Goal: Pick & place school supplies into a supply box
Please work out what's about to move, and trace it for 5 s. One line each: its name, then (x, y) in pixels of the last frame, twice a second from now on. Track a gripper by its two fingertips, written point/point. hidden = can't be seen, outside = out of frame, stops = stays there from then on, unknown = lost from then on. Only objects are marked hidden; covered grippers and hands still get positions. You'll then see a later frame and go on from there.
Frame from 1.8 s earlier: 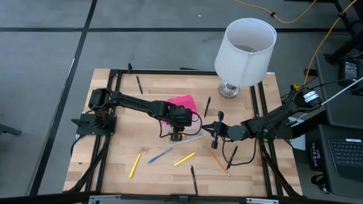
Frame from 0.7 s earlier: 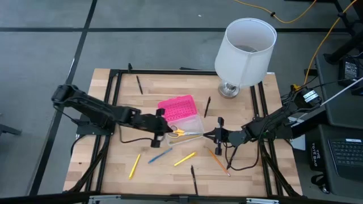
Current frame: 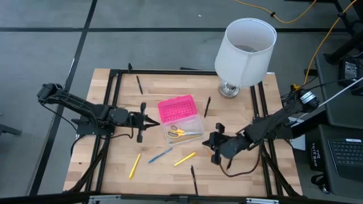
robot's right gripper: (203, 144)/(203, 144) (211, 154)/(211, 154) (223, 161)/(223, 161) (232, 161)/(234, 160) (232, 160)/(236, 159) (232, 157)/(236, 157) (230, 155)/(235, 155) (231, 149)/(234, 149) (231, 146)/(231, 146) (231, 147)/(232, 147) (230, 151)/(233, 150)

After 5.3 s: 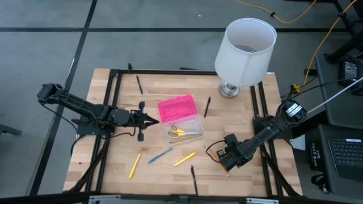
black pen: hidden hidden (225, 143) (218, 140) (210, 134) (205, 126) (197, 122) (187, 124) stops
robot's right gripper: (230, 151)/(232, 150) (230, 149)/(231, 148) (224, 146)/(225, 145) (213, 138)/(213, 137) (201, 133)/(201, 132) (196, 126)/(196, 125) (189, 120)/(189, 119) (180, 126)/(180, 125) (180, 128)/(180, 127) (180, 127)/(180, 126) (180, 125)/(180, 123)

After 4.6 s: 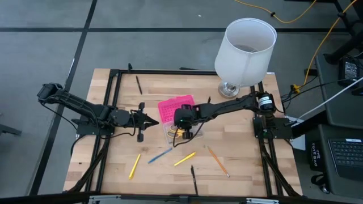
robot's left gripper: (159, 123)/(159, 123) (159, 123)/(159, 123) (158, 127)/(158, 127) (156, 127)/(156, 127) (151, 126)/(151, 126) (151, 126)/(151, 126) (151, 121)/(151, 121) stops
robot's right gripper: (180, 125)/(180, 124) (180, 125)/(180, 123) (181, 126)/(180, 122) (187, 129)/(187, 126) (205, 139)/(205, 138) (215, 150)/(215, 150) (219, 158)/(219, 158) (219, 160)/(219, 159) (217, 159)/(218, 158) (215, 161)/(218, 157) (216, 164)/(219, 160)

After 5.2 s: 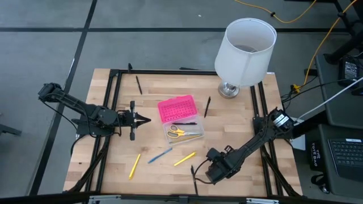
robot's right gripper: (216, 164)/(219, 161) (215, 164)/(218, 160) (215, 164)/(218, 160) (214, 164)/(217, 160) (215, 163)/(216, 162) (217, 163)/(218, 162) (222, 156)/(223, 156) (220, 155)/(221, 154) (220, 155)/(221, 154) (220, 155)/(221, 155) (219, 158)/(219, 157)

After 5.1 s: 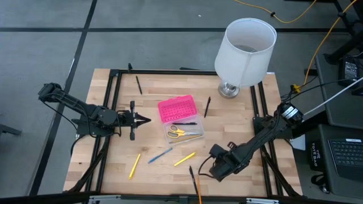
robot's right gripper: (218, 161)/(219, 161) (206, 175)/(206, 175) (204, 183)/(204, 183) (202, 185)/(202, 185) (201, 187)/(201, 187) (200, 188)/(202, 185) (197, 184)/(200, 182) (198, 184)/(201, 182) (197, 186)/(203, 182) (199, 188)/(204, 184) (198, 196)/(204, 192)

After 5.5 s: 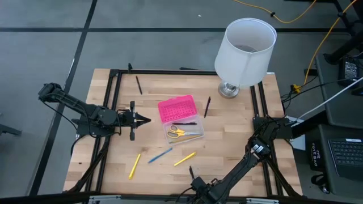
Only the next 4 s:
orange pencil: hidden hidden hidden hidden hidden hidden (196, 161) (196, 151) (197, 145)
robot's left gripper: (151, 120)/(151, 120) (151, 120)/(151, 120) (151, 120)/(151, 120) (151, 120)/(151, 120) (151, 120)/(151, 120) (151, 120)/(151, 121) (151, 124)/(151, 124) (150, 128)/(150, 128) (150, 129)/(150, 130)
robot's right gripper: (198, 198)/(204, 193) (200, 199)/(206, 194) (201, 198)/(203, 197) (201, 197)/(202, 196) (207, 190)/(207, 190) (209, 179)/(209, 178) (198, 162)/(199, 161) (201, 153)/(202, 153) (198, 146)/(198, 145)

